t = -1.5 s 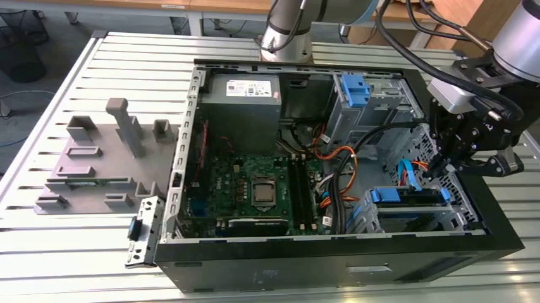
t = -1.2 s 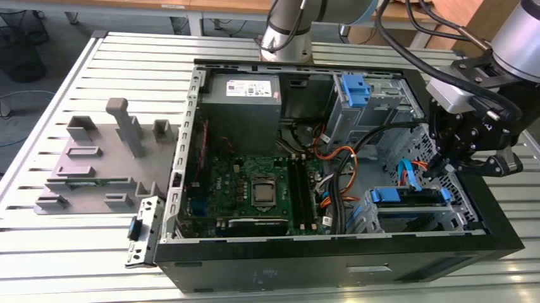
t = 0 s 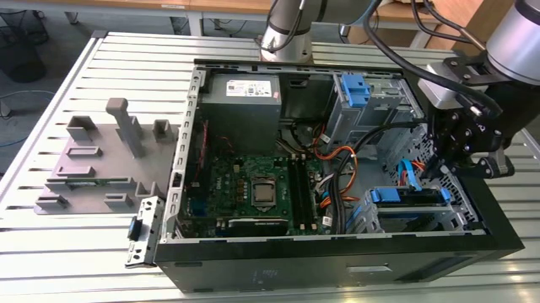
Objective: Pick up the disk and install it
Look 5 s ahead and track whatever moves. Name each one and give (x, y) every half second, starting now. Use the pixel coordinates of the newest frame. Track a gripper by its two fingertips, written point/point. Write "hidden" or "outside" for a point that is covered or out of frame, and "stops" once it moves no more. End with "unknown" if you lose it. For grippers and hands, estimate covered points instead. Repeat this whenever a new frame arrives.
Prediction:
gripper: (435, 170)/(437, 174) (436, 172)/(438, 176) (436, 175)/(438, 179) (436, 178)/(438, 182) (436, 181)/(439, 185) (435, 182)/(438, 186) stops

